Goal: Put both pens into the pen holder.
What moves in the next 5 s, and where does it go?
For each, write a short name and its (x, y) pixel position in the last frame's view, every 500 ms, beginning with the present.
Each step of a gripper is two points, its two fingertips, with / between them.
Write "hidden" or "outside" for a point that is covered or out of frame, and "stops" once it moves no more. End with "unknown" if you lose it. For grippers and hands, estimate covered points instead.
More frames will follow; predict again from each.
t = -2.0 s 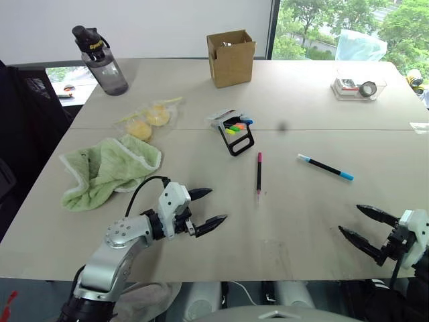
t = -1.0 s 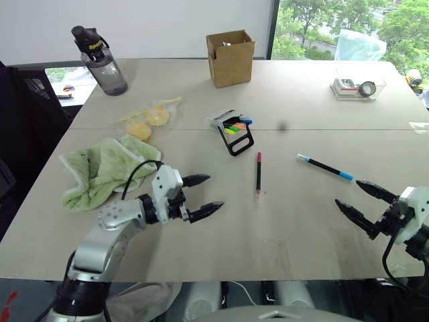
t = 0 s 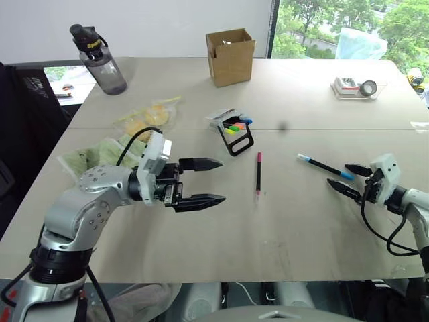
black pen with blue ends: (326, 167) (326, 158) (326, 146) (291, 131) (278, 128) (262, 132) (250, 131) (262, 128) (247, 125) (235, 125) (223, 124)
left gripper: (223, 164)/(226, 198) (227, 156)/(237, 183) (235, 143)/(251, 163) (270, 115)/(279, 119) (279, 117)/(282, 118) (265, 120)/(268, 122) (261, 123)/(264, 129) (275, 122)/(275, 131) (255, 121)/(255, 130) (247, 117)/(249, 130) (241, 110)/(255, 136)
right gripper: (345, 165)/(326, 178) (341, 163)/(332, 170) (338, 158)/(334, 161) (305, 150)/(301, 155) (294, 151)/(290, 156) (324, 171)/(311, 185) (367, 167)/(348, 186) (367, 165)/(347, 184) (366, 159)/(348, 180) (362, 158)/(346, 180) (334, 163)/(316, 183)

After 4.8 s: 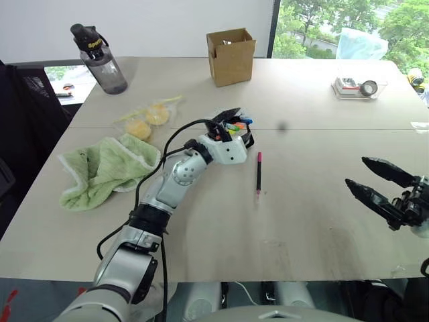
black pen with pink ends: (259, 176) (255, 176) (257, 176) (262, 176) (273, 173) (266, 160) (261, 146) (257, 132) (253, 117) (252, 120) (256, 120)
left gripper: (241, 108)/(251, 133) (241, 113)/(260, 141) (210, 156)/(220, 185) (204, 169)/(212, 198) (234, 158)/(248, 175) (264, 131)/(271, 134) (272, 117)/(276, 119) (275, 106)/(279, 110) (278, 95)/(282, 101) (275, 101)/(278, 109) (279, 104)/(282, 112)
right gripper: (362, 157)/(345, 178) (291, 172)/(273, 189) (269, 184)/(257, 192) (269, 184)/(263, 188) (283, 185)/(278, 189) (278, 179)/(273, 184) (302, 172)/(292, 182) (334, 167)/(319, 181) (367, 161)/(347, 180) (373, 155)/(354, 175) (371, 154)/(353, 174)

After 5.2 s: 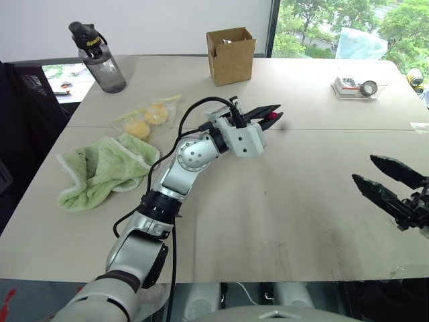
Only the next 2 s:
black pen with pink ends: (258, 119) (253, 120) (249, 119) (230, 117) (222, 119)
left gripper: (281, 105)/(284, 113) (276, 110)/(278, 117) (271, 113)/(272, 119) (259, 100)/(269, 131) (249, 120)/(267, 150)
right gripper: (370, 155)/(352, 174) (366, 154)/(348, 173) (363, 151)/(345, 171) (361, 156)/(341, 177) (359, 177)/(339, 195)

